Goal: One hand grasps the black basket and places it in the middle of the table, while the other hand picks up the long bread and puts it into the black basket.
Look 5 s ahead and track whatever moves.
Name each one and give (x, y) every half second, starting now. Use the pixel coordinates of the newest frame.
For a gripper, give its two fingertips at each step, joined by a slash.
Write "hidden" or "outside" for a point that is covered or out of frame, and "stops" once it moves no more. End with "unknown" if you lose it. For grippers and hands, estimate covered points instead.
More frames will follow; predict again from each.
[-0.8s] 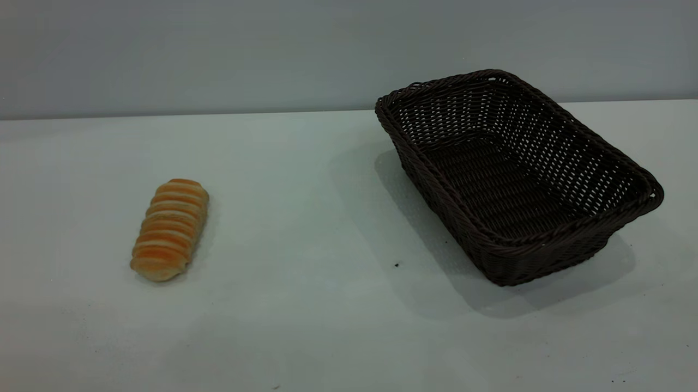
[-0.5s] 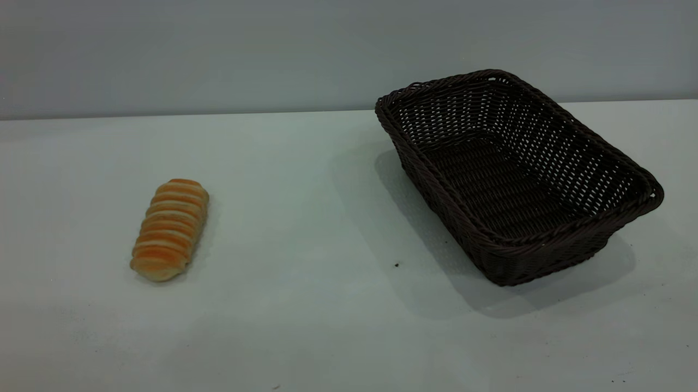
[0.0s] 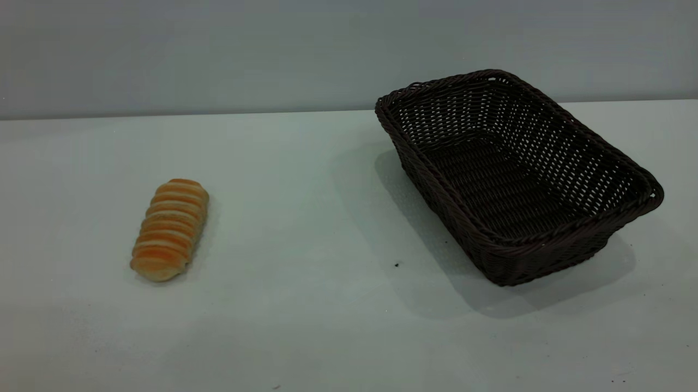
black wicker basket: (516, 177) (516, 177) (516, 177) (516, 177) (516, 177) (516, 177) (516, 177) (516, 175) (447, 156) (396, 194) (377, 212)
robot's right gripper: outside outside outside outside (585, 181)/(638, 229) (551, 213)/(590, 264) (547, 225)/(579, 272) (563, 239)/(571, 251) (532, 219)/(537, 226) (498, 197)/(505, 199) (490, 206)/(497, 207)

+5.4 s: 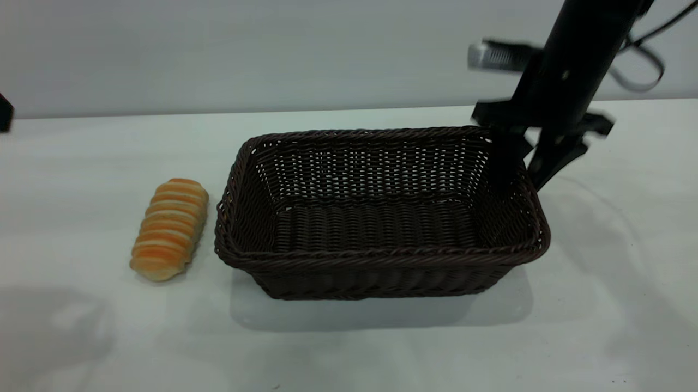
long striped bread: (170, 230) (170, 230) (171, 230) (170, 231) (147, 116) (310, 142) (326, 213) (322, 224) stops
robot's left gripper: outside/(8, 122) (48, 176)/(99, 170) (127, 213)/(169, 211) (157, 240)/(174, 240) (127, 123)/(134, 124) (314, 123)/(320, 126) (319, 164)/(357, 185) outside/(218, 29) outside outside outside
robot's right gripper: (495, 183)/(527, 184) outside outside outside stops

